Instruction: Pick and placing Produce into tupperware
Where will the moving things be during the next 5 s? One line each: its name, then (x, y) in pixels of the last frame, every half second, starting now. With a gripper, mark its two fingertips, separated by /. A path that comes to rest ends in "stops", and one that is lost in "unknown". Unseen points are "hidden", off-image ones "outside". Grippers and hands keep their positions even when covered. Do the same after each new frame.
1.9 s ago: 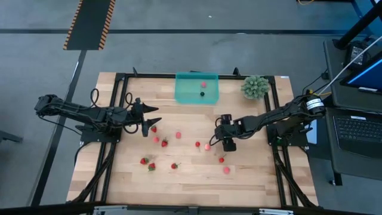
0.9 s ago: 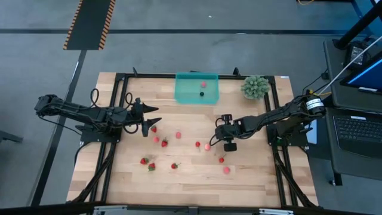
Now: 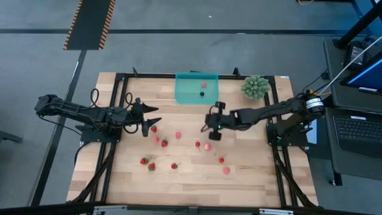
robot's right gripper: (206, 118)/(206, 118) (194, 91)/(194, 91) (191, 85)/(191, 85) (191, 85)/(191, 85) (193, 84)/(193, 84) (194, 85)/(194, 85) (191, 87)/(194, 84) (187, 87)/(191, 83) (192, 90)/(195, 86) (201, 100)/(203, 95) (204, 101)/(206, 96)

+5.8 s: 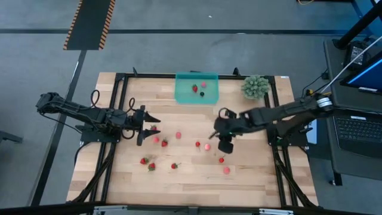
red strawberry: (153, 128) (153, 128) (153, 128) hidden hidden hidden hidden hidden (169, 116) (172, 113) hidden
robot's left gripper: (161, 122)/(161, 131) (161, 121)/(161, 131) (154, 123)/(157, 132) (149, 126)/(154, 132) (150, 125)/(156, 130) (150, 127)/(156, 132) (151, 127)/(156, 131) (153, 127)/(156, 130) (167, 116)/(169, 120) (171, 113)/(174, 117) (177, 98)/(179, 102)
robot's right gripper: (216, 138)/(217, 133) (207, 145)/(207, 140) (207, 149)/(207, 145) (202, 147)/(202, 142) (202, 147)/(202, 142) (202, 147)/(202, 142) (202, 147)/(202, 142) (202, 147)/(202, 142) (203, 147)/(202, 142) (201, 145)/(200, 139) (200, 139)/(200, 134)

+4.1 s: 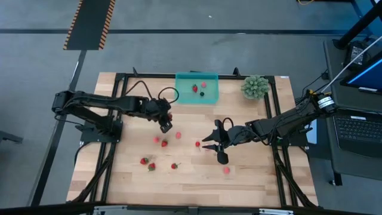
red strawberry: (169, 116) (173, 112) hidden hidden hidden hidden hidden (188, 88) stops
robot's left gripper: (169, 115)/(171, 119) (172, 111)/(175, 115) (178, 95)/(181, 98) (185, 88)/(188, 91) (184, 85)/(187, 88) (184, 85)/(187, 88) (183, 85)/(187, 89) (177, 83)/(181, 88) (158, 95)/(161, 102) (148, 119)/(150, 127) (142, 140)/(142, 148)
robot's right gripper: (203, 147)/(202, 142) (200, 143)/(200, 138) (199, 138)/(199, 132) stops

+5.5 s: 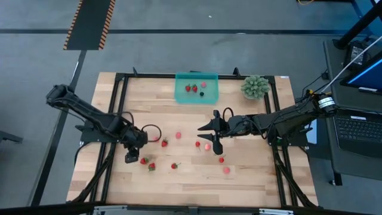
red strawberry: (144, 161) hidden hidden hidden hidden hidden hidden (176, 105) (188, 85) hidden hidden
robot's left gripper: (138, 148)/(138, 156) (141, 152)/(140, 163) (143, 154)/(143, 165) (144, 155)/(144, 165) (144, 158)/(144, 166) (143, 160)/(143, 164) (156, 143)/(155, 148) (182, 97)/(183, 101) (186, 84)/(188, 88) (188, 83)/(189, 86) (185, 85)/(186, 89)

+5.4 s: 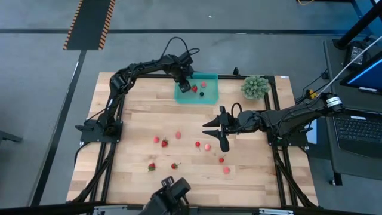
robot's left gripper: (184, 83)/(186, 86) (182, 83)/(184, 88) (182, 82)/(184, 88) (174, 81)/(177, 88) (163, 91)/(164, 99) (159, 104)/(158, 113) (146, 130)/(145, 138) (150, 132)/(149, 140) (159, 131)/(157, 141) (156, 132)/(154, 142) (157, 134)/(156, 144)

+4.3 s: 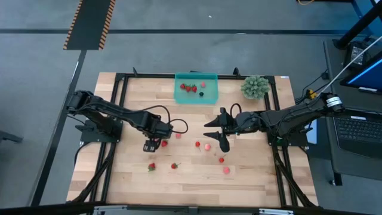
pink raspberry: (156, 140) (156, 140) hidden hidden hidden hidden hidden (188, 94) (201, 82) hidden hidden
robot's left gripper: (157, 132)/(155, 142) (156, 133)/(154, 143) (157, 134)/(155, 144) (158, 135)/(156, 143) (157, 137)/(157, 141) (162, 131)/(161, 134) (174, 109)/(174, 112) (190, 94)/(190, 98) (202, 80)/(202, 83) (199, 81)/(200, 84) (197, 80)/(198, 83)

